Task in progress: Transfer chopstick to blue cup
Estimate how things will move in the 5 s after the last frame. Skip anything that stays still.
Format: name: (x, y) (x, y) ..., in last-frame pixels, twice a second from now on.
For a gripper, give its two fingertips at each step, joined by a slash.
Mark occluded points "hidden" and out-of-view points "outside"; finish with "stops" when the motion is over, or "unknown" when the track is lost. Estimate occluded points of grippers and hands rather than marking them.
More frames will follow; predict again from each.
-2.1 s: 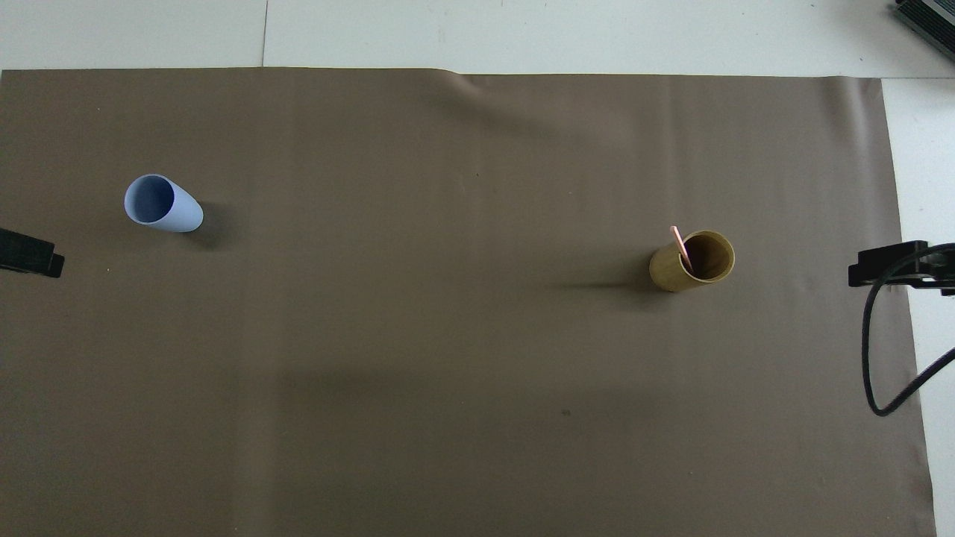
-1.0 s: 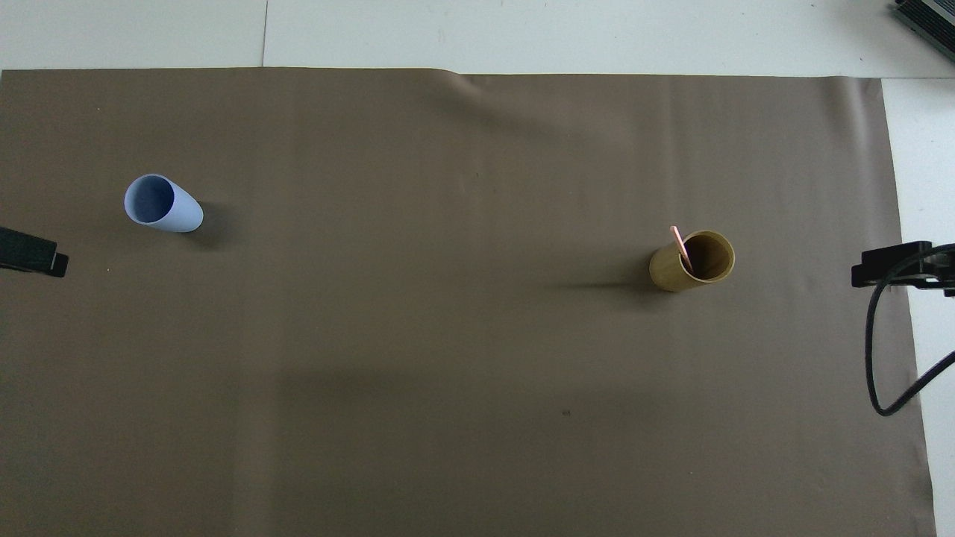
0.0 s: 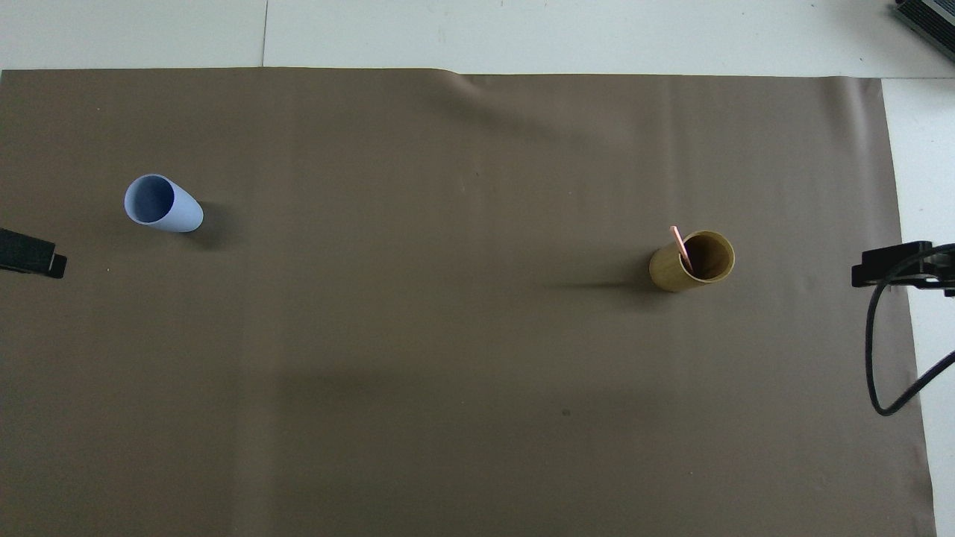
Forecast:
blue cup: (163, 204) (163, 204) (163, 204) (163, 204) (163, 204) (163, 204) (164, 204) (166, 204) (202, 215) (264, 233) (335, 260)
left gripper: (64, 267)/(52, 258) (63, 251)/(52, 244) (76, 216)/(68, 210) (92, 203)/(84, 197) (121, 186)/(117, 180) (143, 186)/(139, 182) (153, 193)/(147, 190) (157, 199)/(153, 196) (195, 212)/(193, 209) (260, 230)/(258, 227) (337, 258)/(335, 255)
right gripper: (852, 276)/(862, 265) (852, 276)/(862, 265) (852, 276)/(862, 265) (852, 276)/(862, 266) (851, 278)/(862, 268) (850, 280)/(860, 268) (838, 278)/(849, 269) (819, 277)/(833, 276) (782, 269)/(812, 253) (733, 255)/(786, 204) (708, 253)/(756, 199)

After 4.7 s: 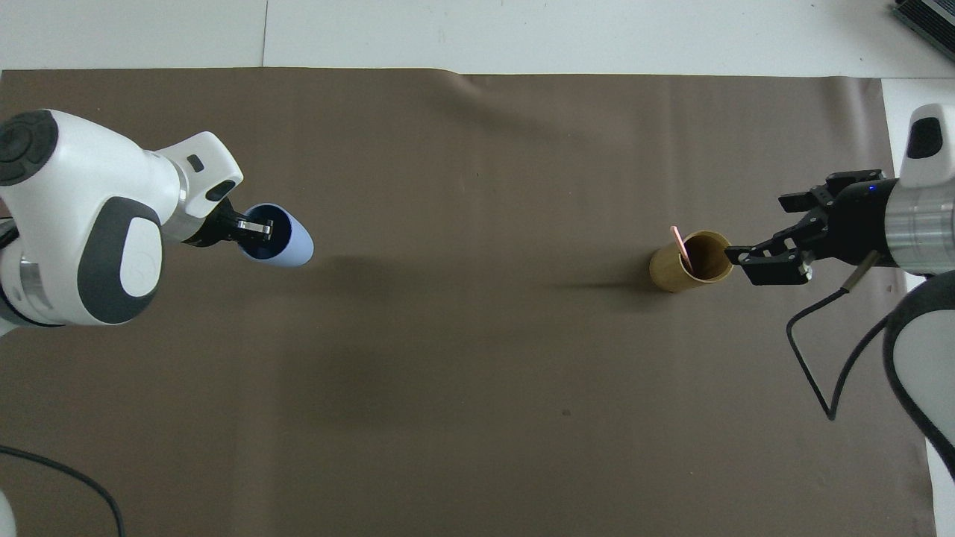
blue cup: (275, 236) (380, 278) (474, 316) (498, 323) stops
pink chopstick: (683, 251) (683, 251) (683, 251) (683, 251) (684, 251) (685, 254) (690, 258) (700, 266) (648, 279) (545, 289) (490, 294)
left gripper: (272, 233)/(270, 230) (386, 278)/(384, 275) (487, 317)/(486, 314) (506, 317)/(505, 314) (461, 297)/(458, 294) (311, 270)/(307, 267) (228, 256)/(222, 252) (177, 252)/(171, 247) (159, 253)/(153, 247) stops
right gripper: (725, 255)/(779, 203) (695, 252)/(738, 196) (668, 248)/(700, 192) (655, 238)/(678, 198) (647, 234)/(662, 209) (653, 223)/(658, 216) (658, 222)/(663, 215) (674, 215)/(678, 208) (620, 215)/(625, 208) (510, 224)/(517, 216) (454, 231)/(461, 224)

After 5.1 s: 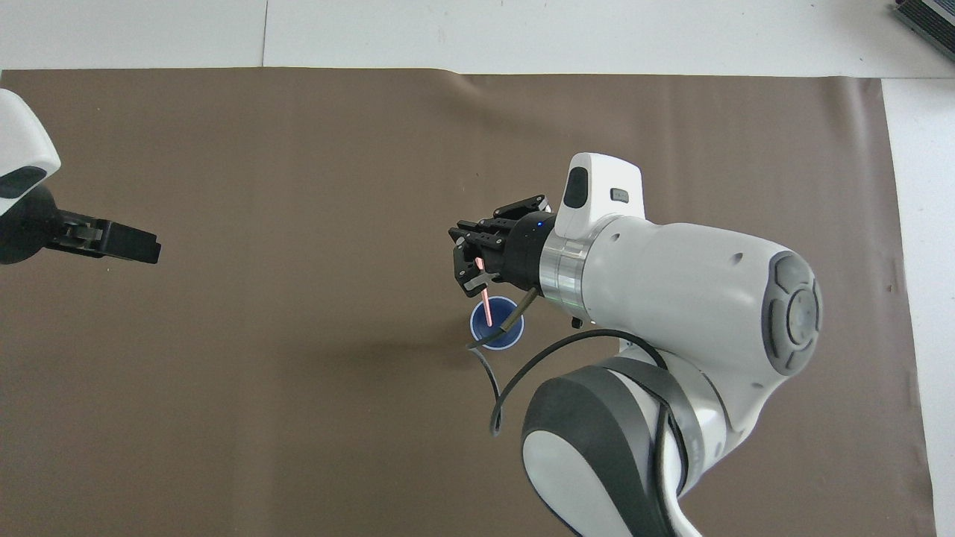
right gripper: (449, 233)/(457, 227) (451, 245)/(458, 239) (446, 285)/(486, 248) (513, 257)/(567, 212) (645, 239)/(709, 203) (705, 235)/(755, 217) (816, 257)/(836, 243) (845, 267)/(855, 253) (834, 265)/(844, 251) stops

